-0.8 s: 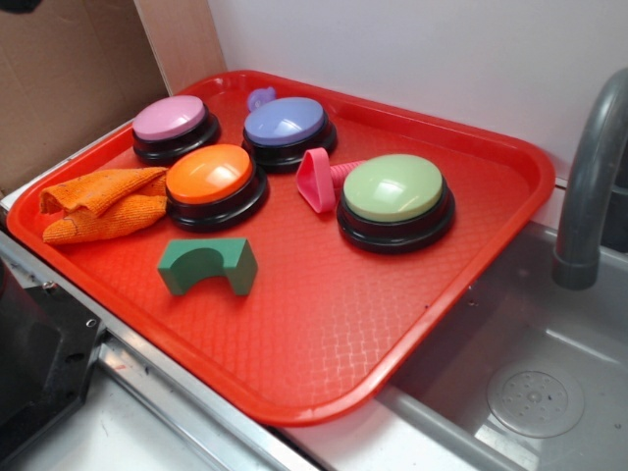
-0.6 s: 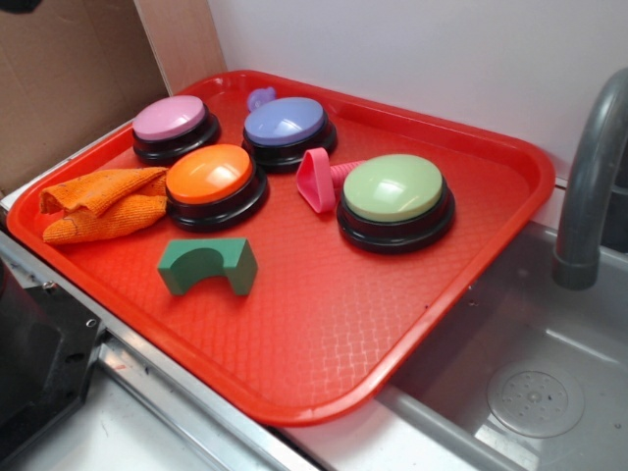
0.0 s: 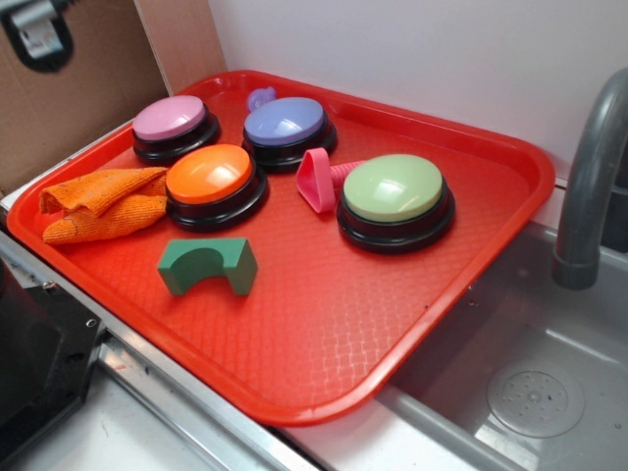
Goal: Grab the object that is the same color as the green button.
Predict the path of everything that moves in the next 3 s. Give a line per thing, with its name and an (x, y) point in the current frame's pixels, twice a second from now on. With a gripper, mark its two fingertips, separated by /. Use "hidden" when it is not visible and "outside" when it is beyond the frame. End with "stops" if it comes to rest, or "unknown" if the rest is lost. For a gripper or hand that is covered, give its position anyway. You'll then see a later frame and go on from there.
robot's right gripper: (62, 36)/(77, 62) (162, 106)/(148, 154) (230, 168)/(199, 223) (263, 208)/(229, 261) (285, 232)/(241, 284) (278, 247)/(252, 278) (271, 231)/(256, 255)

